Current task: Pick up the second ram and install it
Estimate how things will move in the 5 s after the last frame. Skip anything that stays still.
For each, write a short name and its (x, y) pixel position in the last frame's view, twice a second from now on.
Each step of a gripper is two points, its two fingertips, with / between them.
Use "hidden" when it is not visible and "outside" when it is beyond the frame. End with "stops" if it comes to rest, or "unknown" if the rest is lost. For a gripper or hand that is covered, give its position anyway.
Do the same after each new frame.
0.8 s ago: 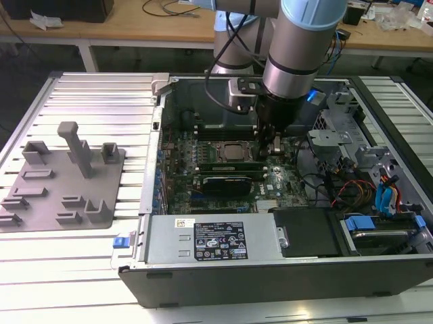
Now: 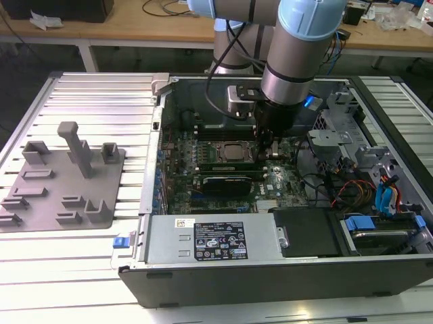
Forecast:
gripper: (257, 171)/(257, 171) (257, 171)/(257, 171) (256, 172)/(256, 172) (258, 167)/(258, 167) (253, 167)/(253, 167) (236, 167)/(236, 167) (221, 168)/(221, 168) (218, 170)/(218, 170) (217, 172)/(217, 172) (216, 173)/(216, 173) (217, 167)/(217, 167)

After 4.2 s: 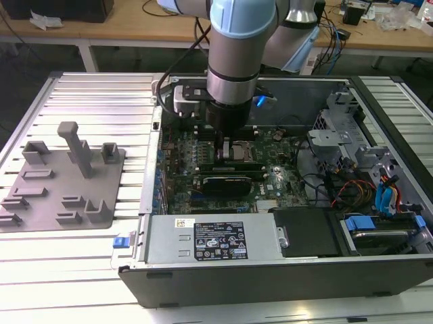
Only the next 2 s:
gripper: (216, 172)/(216, 172) (217, 172)/(217, 172) (217, 166)/(217, 166) (231, 166)/(231, 166) (233, 166)/(233, 166)

